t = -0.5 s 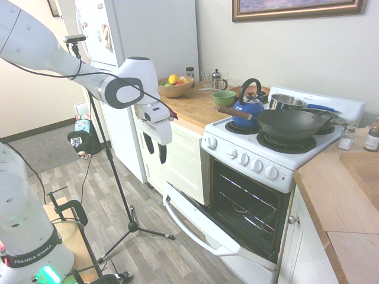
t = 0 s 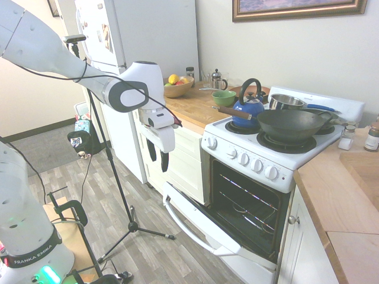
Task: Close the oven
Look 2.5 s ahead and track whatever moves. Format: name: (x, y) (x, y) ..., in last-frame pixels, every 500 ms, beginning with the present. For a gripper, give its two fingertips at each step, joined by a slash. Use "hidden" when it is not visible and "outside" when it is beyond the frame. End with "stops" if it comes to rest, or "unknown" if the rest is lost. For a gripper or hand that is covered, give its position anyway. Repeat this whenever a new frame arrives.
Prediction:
white oven door: (216, 228) (216, 228) (216, 228) (216, 228) (217, 227) (232, 218)
gripper: (166, 171)/(156, 161) (178, 205)/(167, 195) (184, 222)/(173, 211) (180, 226)/(169, 215) (192, 224)/(181, 213) (211, 202)/(200, 193)

